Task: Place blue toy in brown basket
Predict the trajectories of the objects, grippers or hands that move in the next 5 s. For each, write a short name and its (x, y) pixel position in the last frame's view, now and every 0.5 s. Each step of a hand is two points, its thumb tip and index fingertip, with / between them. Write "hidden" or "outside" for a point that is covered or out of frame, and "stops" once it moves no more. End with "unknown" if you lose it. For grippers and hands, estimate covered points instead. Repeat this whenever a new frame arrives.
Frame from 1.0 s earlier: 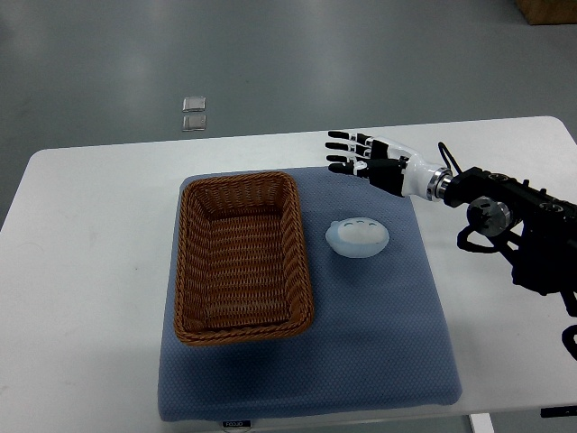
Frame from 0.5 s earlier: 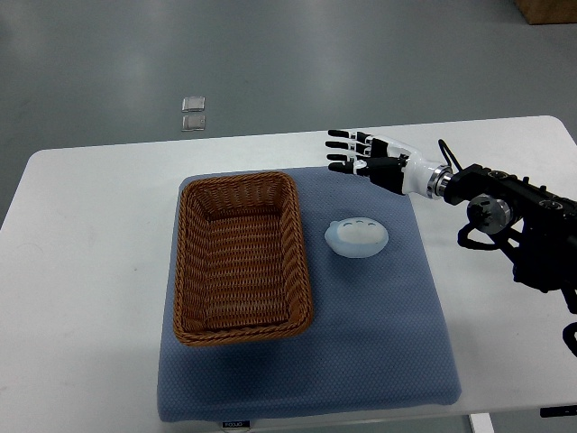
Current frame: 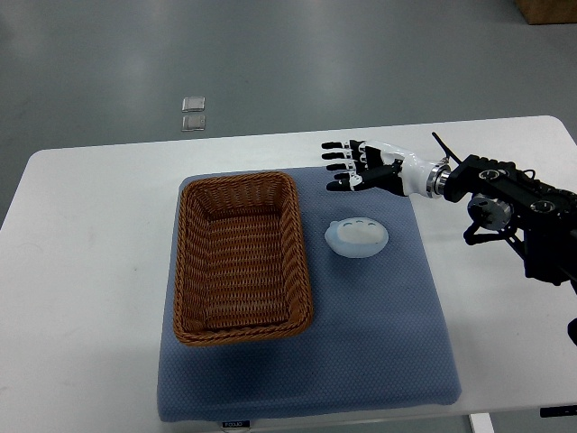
light blue plush toy: (357, 237) (358, 238) (357, 237) (356, 237) (355, 237) (352, 226) (334, 178) (234, 196) (224, 234) (230, 249) (226, 247)
white and black robot hand: (352, 181)/(326, 187) (356, 231)/(320, 191) (351, 236)/(312, 187) (347, 238)/(304, 189) (358, 255)/(322, 211) (349, 238)/(329, 212) (329, 186)/(316, 159) (231, 202)/(214, 175) (222, 235)/(201, 200) (248, 219)/(217, 163) (310, 183)/(282, 157)

